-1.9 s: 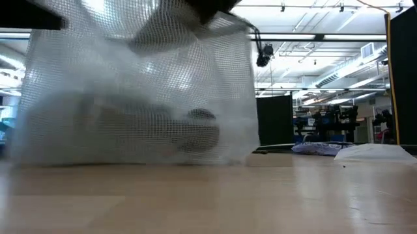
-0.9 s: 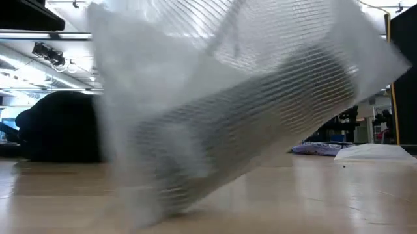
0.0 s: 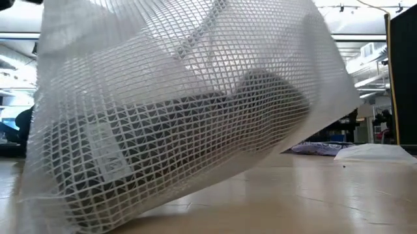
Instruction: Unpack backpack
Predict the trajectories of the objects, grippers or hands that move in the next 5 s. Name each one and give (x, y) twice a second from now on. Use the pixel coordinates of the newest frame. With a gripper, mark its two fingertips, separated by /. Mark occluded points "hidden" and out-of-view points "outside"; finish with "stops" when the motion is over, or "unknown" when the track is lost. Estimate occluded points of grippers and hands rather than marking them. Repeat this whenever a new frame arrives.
white mesh zipper pouch: (176, 88) (184, 88) (182, 89) (195, 81) (191, 58) (181, 58) (151, 76) (154, 81) (152, 90) (149, 91) (146, 91)
dark cylinder with white label: (140, 153) (145, 151) (145, 154) (147, 144) (132, 117) (109, 112) (108, 129) (134, 142) (152, 147) stops
dark round object: (270, 109) (278, 110) (277, 113) (261, 109) (212, 99) (188, 99) (177, 132) (199, 142) (218, 142) (222, 142) (222, 142)
robot's left gripper: outside outside (116, 8)/outside (114, 23)/(114, 23) (120, 8)/(120, 8) (112, 17)/(112, 17) (102, 25)/(102, 25) (107, 25)/(107, 25) (100, 57)/(100, 57) (93, 56)/(93, 56) (91, 59)/(91, 59)
robot's right gripper: outside outside outside outside outside outside outside outside (214, 11)/(218, 5) (277, 85)/(280, 81) (320, 146)/(325, 139)

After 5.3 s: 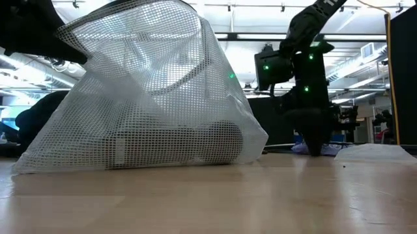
purple packet: (322, 149) (308, 139) (239, 50) (184, 8) (170, 53) (167, 120) (166, 133) stops
robot's left gripper: (91, 59)/(91, 59) (89, 61)/(89, 61) (90, 61)/(90, 61) (90, 61)/(90, 61) (90, 61)/(90, 61) (90, 61)/(90, 61) (88, 64)/(88, 64) (87, 66)/(87, 66) stops
robot's right gripper: (316, 157)/(323, 150) (314, 154)/(314, 154) (233, 49)/(233, 49) outside outside (258, 1)/(263, 18) outside outside outside outside outside

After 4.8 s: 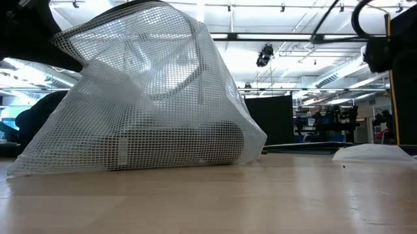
white mesh zipper pouch: (142, 93) (142, 93) (142, 93) (143, 93) (146, 94) (149, 95) (158, 94) (163, 93) (163, 93) (167, 93) (176, 94)
dark cylinder with white label: (152, 148) (152, 148) (152, 148) (153, 148) (157, 149) (158, 149) (159, 150) (160, 150) (162, 151) (176, 152) (202, 154)
dark round object: (223, 142) (223, 142) (223, 142) (224, 142) (227, 142) (231, 142) (243, 142) (251, 142) (253, 142) (266, 142) (288, 143)
purple packet: (166, 133) (166, 133) (166, 133) (167, 133) (169, 134) (170, 134) (172, 134) (173, 135) (174, 135) (182, 136) (190, 141)
small green packet: hidden hidden (395, 120) (281, 39) (164, 11) (170, 43) (169, 89) (168, 117) (170, 118) (185, 117) (217, 118)
white folded tissue: (373, 153) (367, 153) (362, 153) stops
robot's left gripper: (86, 67)/(86, 67) (86, 68)/(86, 68) (86, 68)/(86, 68) (87, 68)/(87, 68) (90, 69)/(90, 69) (91, 68)/(91, 68) (94, 64)/(94, 64) (94, 64)/(94, 64) (94, 64)/(94, 64) (98, 61)/(98, 61) (101, 50)/(101, 50)
robot's right gripper: outside outside outside (259, 22)/(264, 32) outside (182, 48)/(187, 56) (198, 35)/(203, 52) (182, 7)/(189, 27) outside outside (351, 61)/(356, 58)

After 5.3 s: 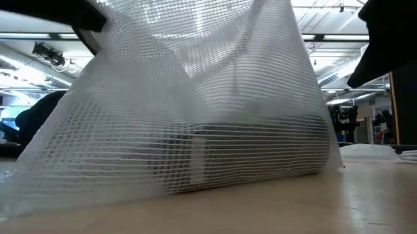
dark cylinder with white label: (218, 156) (228, 158) (237, 160) (244, 161) (244, 161) (244, 161) (245, 161) stops
purple packet: (195, 144) (202, 146) (209, 147) (215, 148) stops
small green packet: (238, 118) (246, 118) (254, 117) (261, 117) stops
coiled white cable: (412, 156) (412, 156) (412, 156) (412, 156) (412, 156) (412, 155) (411, 148) (408, 138) hidden hidden hidden
robot's left gripper: (109, 27)/(109, 27) outside outside outside outside outside outside outside stops
robot's right gripper: (352, 84)/(360, 80) (376, 86)/(381, 84) outside outside (397, 79)/(403, 79) outside outside (406, 127)/(406, 127) outside outside outside

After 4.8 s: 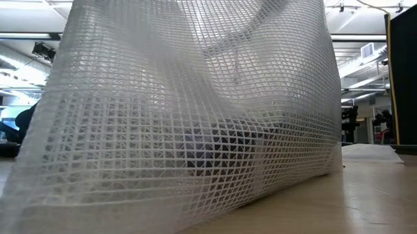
coiled white cable: hidden (277, 16) (272, 68) (267, 70) (265, 72) (263, 74) (262, 76) (262, 77) (261, 79) (259, 81) (259, 84)
white folded tissue: (362, 153) (362, 153) (362, 153) (362, 153) (365, 153) (369, 153) (374, 153) (327, 58) (300, 30) (277, 16) (275, 38)
robot's right gripper: outside outside outside outside (363, 98)/(369, 98) (363, 157)/(375, 157) (378, 162)/(380, 163) (327, 73)/(328, 75) outside outside outside

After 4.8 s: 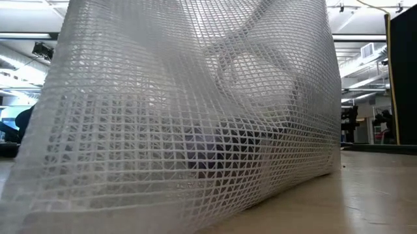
dark cylinder with white label: (251, 162) (251, 162) (251, 162) (251, 162) (251, 164) (251, 165) (251, 166) (272, 167) stops
dark round object: (308, 143) (308, 143) (308, 143) (308, 143) (314, 144) (320, 145) (326, 146) (322, 146) stops
purple packet: (218, 148) (218, 148) (218, 148) (218, 148) (209, 150) (201, 153) (192, 155) (227, 155) stops
coiled white cable: (259, 81) (259, 90) (259, 96) (259, 96) (261, 97) (262, 97) (264, 98) (272, 103) stops
white folded tissue: (277, 23) (271, 60) (267, 84) (267, 84) (268, 86) (269, 87) (270, 88) (276, 92) stops
robot's right gripper: outside outside outside outside outside outside outside outside outside (285, 95)/(290, 98) (313, 132)/(321, 133)

